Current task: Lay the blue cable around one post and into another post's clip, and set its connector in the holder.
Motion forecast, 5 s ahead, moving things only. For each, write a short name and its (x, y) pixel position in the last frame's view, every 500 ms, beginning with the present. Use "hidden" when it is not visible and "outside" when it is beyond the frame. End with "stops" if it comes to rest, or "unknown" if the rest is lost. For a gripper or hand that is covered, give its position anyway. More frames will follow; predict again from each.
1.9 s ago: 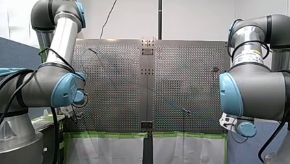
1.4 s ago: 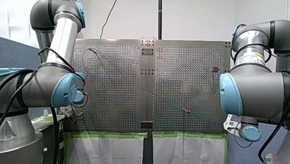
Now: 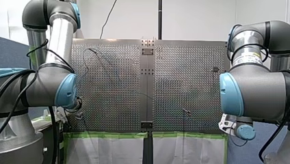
blue cable: (119, 81) (118, 82) (118, 83) (119, 84) (118, 85) (117, 86) (116, 87) (116, 89) (116, 90) (116, 91) (117, 92)
robot's left gripper: (78, 105) (74, 101) (76, 96) (83, 91) (81, 91) (84, 85) (84, 73) (83, 67) (83, 68) (77, 51) (73, 33)
robot's right gripper: (233, 130) (232, 130) (232, 130) (231, 130) (231, 130) (230, 130) (229, 129) (227, 130) (226, 130) (225, 129) (223, 128)

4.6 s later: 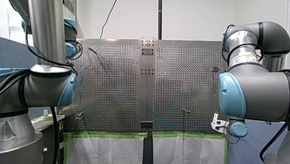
blue cable: (116, 92) (118, 95) (125, 117) (131, 157) (130, 159) (126, 158) (125, 157) (126, 154) (130, 151) (134, 149) (134, 147)
robot's left gripper: (76, 47) (73, 29) (77, 33) (83, 46) (89, 56) (95, 72) (100, 78) (104, 83) (113, 81) (123, 79) (129, 69)
robot's right gripper: (225, 129) (223, 128) (223, 128) (222, 128) (218, 127) (207, 117) (189, 102) (181, 84) (169, 62) (160, 42) (163, 40)

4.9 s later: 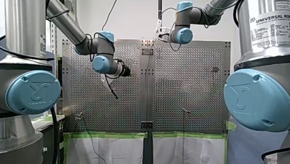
blue cable: (134, 147) (134, 147) (135, 147) (131, 145) (129, 145) (130, 145) (113, 125) (100, 109) (89, 93) (91, 88) (92, 82)
robot's left gripper: (128, 72) (133, 67) (135, 71) (136, 66) (134, 71) (122, 66) (102, 63) (92, 53) (89, 39) (90, 35) (88, 26)
robot's right gripper: (164, 37) (160, 41) (157, 41) (153, 40) (150, 34) (153, 37) (159, 42) (161, 51) (161, 52) (158, 49) (156, 45)

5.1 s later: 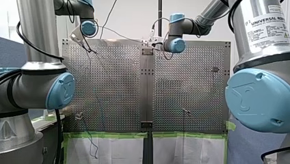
blue cable: (92, 82) (84, 75) (78, 78) (75, 83) (74, 88) (72, 93) (73, 96) (75, 89) (80, 79) (88, 71) (99, 65)
robot's left gripper: (87, 25) (80, 25) (77, 31) (76, 39) (78, 45) (82, 53) (83, 58) (84, 63) (86, 65) stops
robot's right gripper: (155, 44) (151, 37) (144, 34) (141, 39) (142, 43) (146, 48) (155, 57) (171, 62) (186, 69) (202, 88) (218, 110)

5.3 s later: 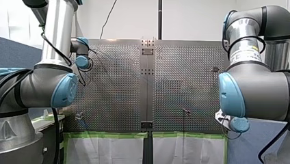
blue cable: (106, 61) (116, 66) (123, 72) (128, 78) (129, 82) (125, 86) (119, 92) (118, 94) stops
robot's left gripper: (87, 65) (87, 65) (87, 65) (88, 65) (87, 65) (87, 65) (87, 66) (86, 70) (90, 75) (87, 69) (86, 69)
robot's right gripper: (230, 125) (249, 132) (259, 132) (260, 139) (256, 152) (244, 155) (223, 140) (223, 124) (221, 120) stops

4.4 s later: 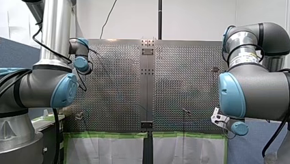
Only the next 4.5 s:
robot's left gripper: (87, 71) (86, 69) (84, 60) (80, 40) (81, 18) (85, 25) (88, 31) (86, 35) (82, 38) (78, 40)

